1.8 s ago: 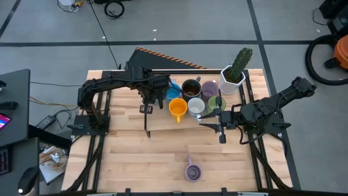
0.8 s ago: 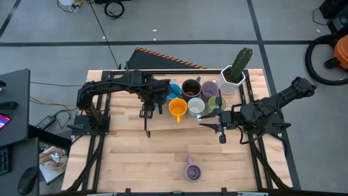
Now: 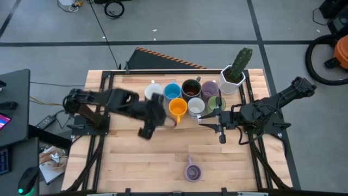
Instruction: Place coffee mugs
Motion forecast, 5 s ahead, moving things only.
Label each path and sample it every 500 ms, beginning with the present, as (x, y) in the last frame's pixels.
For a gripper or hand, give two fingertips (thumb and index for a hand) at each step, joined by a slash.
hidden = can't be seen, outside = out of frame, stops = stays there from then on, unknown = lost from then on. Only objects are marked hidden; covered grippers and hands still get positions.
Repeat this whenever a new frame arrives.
robot's left gripper: (165, 113)/(162, 123) (179, 154)/(176, 163) (197, 154)/(196, 162) (195, 152)/(195, 160) (190, 156)/(189, 163) (179, 164)/(178, 171) (178, 170)/(180, 177) (178, 175)/(181, 181) (179, 172)/(181, 178) (180, 169)/(184, 180) (181, 170)/(184, 178)
robot's right gripper: (199, 124)/(199, 119) (202, 131)/(202, 125) (215, 152)/(213, 147) (226, 162)/(224, 156) stops

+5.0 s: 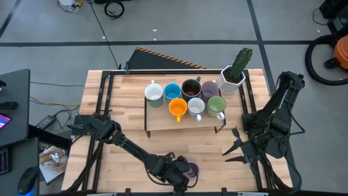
purple mug: (190, 169) (189, 168) (183, 163) (174, 152) (166, 130) (166, 119) (165, 119) (156, 115) (157, 113) (159, 112) (160, 112)
robot's left gripper: (181, 170)/(184, 178) (181, 172)/(182, 174) (176, 167)/(176, 169) (167, 156)/(168, 158) (156, 135)/(158, 137) (159, 125)/(161, 126) (159, 126)/(161, 127) (150, 122)/(152, 123) (152, 121)/(154, 122) (155, 118)/(157, 119) (155, 118)/(158, 119)

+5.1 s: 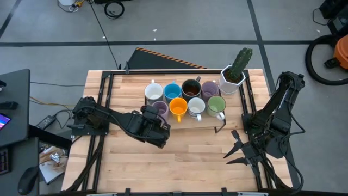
robot's left gripper: (155, 117)/(158, 119) (153, 117)/(160, 122) (149, 112)/(153, 117) (148, 113)/(149, 114) (144, 109)/(144, 109) (132, 103)/(132, 103) (126, 106)/(126, 106) (129, 112)/(129, 112) (131, 120)/(131, 120) (134, 120)/(134, 120) (134, 119)/(134, 120)
robot's right gripper: (227, 164)/(224, 158) (227, 164)/(224, 159) (235, 153)/(232, 147) (239, 131)/(236, 126) (240, 115)/(238, 110) (236, 105)/(235, 101) (232, 114)/(231, 110) (229, 117)/(229, 112) (230, 129)/(228, 124) stops

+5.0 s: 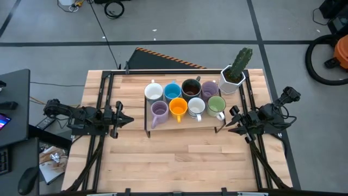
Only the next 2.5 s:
human hand: outside outside outside (2, 186)/(14, 184) (8, 185)/(19, 178) (13, 185)/(24, 173)

